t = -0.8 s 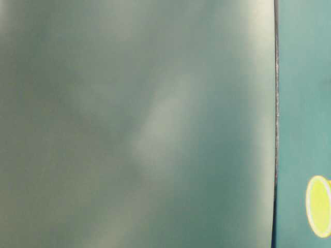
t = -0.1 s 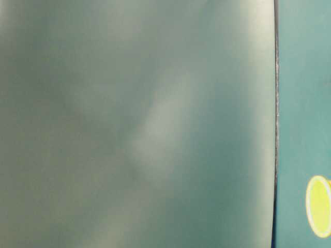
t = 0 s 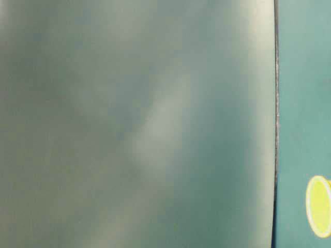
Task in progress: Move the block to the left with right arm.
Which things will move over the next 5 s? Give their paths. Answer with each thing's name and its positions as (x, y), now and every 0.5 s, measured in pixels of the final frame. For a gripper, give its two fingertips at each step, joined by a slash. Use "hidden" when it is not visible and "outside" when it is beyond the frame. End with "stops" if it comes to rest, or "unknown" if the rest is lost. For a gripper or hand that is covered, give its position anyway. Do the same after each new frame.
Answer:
black robot gripper: outside (301, 36)/(299, 42) outside outside outside outside (172, 160)/(175, 154) outside outside outside outside

